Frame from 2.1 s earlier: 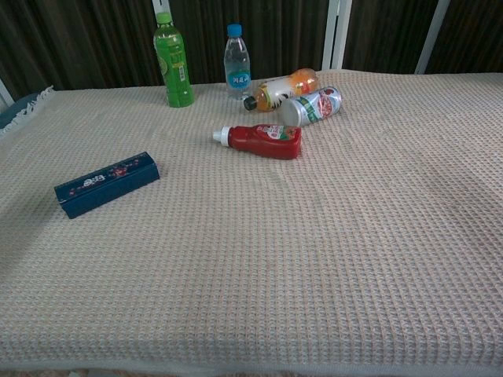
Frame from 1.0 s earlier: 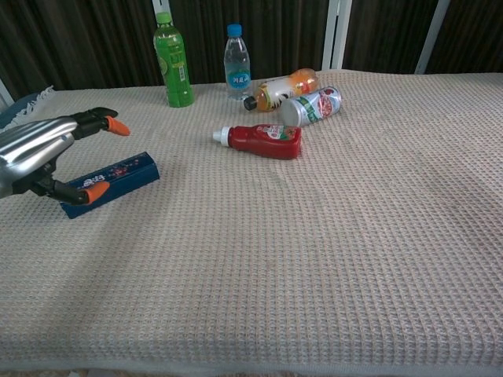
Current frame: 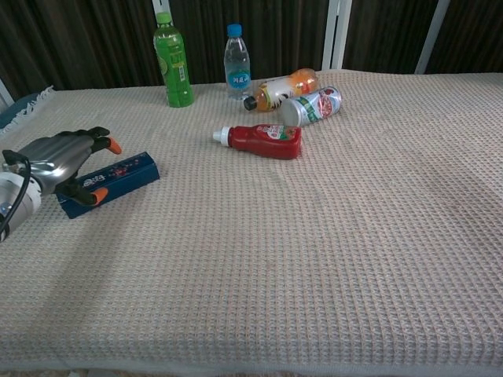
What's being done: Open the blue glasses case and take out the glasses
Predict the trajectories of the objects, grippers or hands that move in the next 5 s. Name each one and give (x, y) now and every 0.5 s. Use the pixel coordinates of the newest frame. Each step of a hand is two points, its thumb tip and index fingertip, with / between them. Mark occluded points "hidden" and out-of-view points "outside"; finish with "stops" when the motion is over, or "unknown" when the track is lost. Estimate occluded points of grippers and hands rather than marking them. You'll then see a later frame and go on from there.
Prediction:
blue glasses case: (107, 185) (105, 183) (106, 184) (105, 183) (97, 177) (97, 183) (97, 183) (94, 188) (72, 209) (74, 228) (93, 242)
thin wire-framed glasses: hidden hidden hidden hidden hidden hidden hidden hidden hidden (101, 217) (111, 220)
left robot hand: (107, 189)/(120, 153) (101, 189)/(112, 164) (102, 186)/(113, 168) (96, 177)/(107, 156) (78, 167)/(86, 123) (88, 152)/(105, 141) (42, 174)/(67, 181) (32, 196)/(56, 196) (43, 231)/(71, 224) (66, 254)/(103, 239) (110, 247)/(142, 229)

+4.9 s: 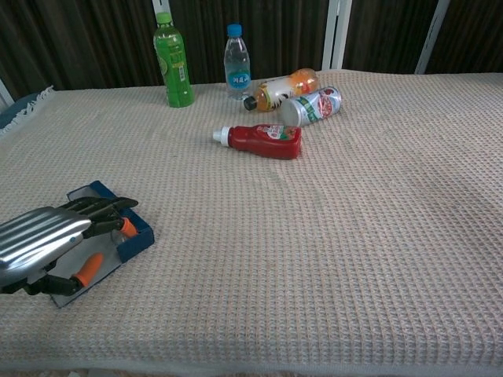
blue glasses case: (89, 243) (105, 239) (112, 235) (114, 234) (114, 234) (114, 234) (112, 235) (109, 234) (109, 223) (105, 205) (105, 193)
thin wire-framed glasses: (106, 222) (123, 215) (121, 214) (119, 214) (119, 214) (119, 214) (118, 214) (116, 213) (115, 200) (108, 184) (106, 174)
left robot hand: (101, 254)/(135, 235) (132, 228)/(162, 213) (136, 204)/(161, 183) (123, 186)/(139, 165) (123, 198)/(135, 183) (123, 198)/(133, 188) (122, 197)/(130, 189) (121, 195)/(129, 188) (120, 183)/(129, 176) (112, 167)/(120, 159) (112, 156)/(118, 148)

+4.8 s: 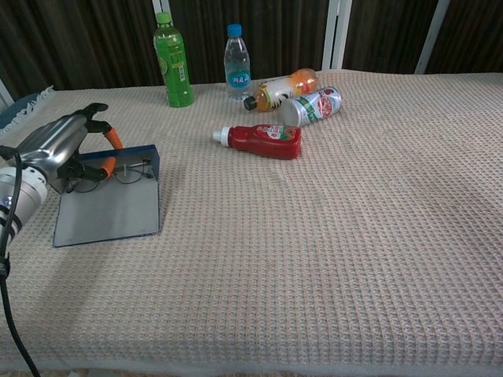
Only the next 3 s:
blue glasses case: (107, 196) (101, 189) (105, 183) (102, 169) (101, 160) stops
thin wire-framed glasses: (108, 176) (102, 170) (102, 176) (97, 198) (93, 215) stops
left robot hand: (114, 158)/(120, 149) (107, 152)/(113, 145) (108, 148)/(115, 139) (102, 138)/(108, 128) (98, 136)/(105, 124) (97, 155)/(103, 110) outside

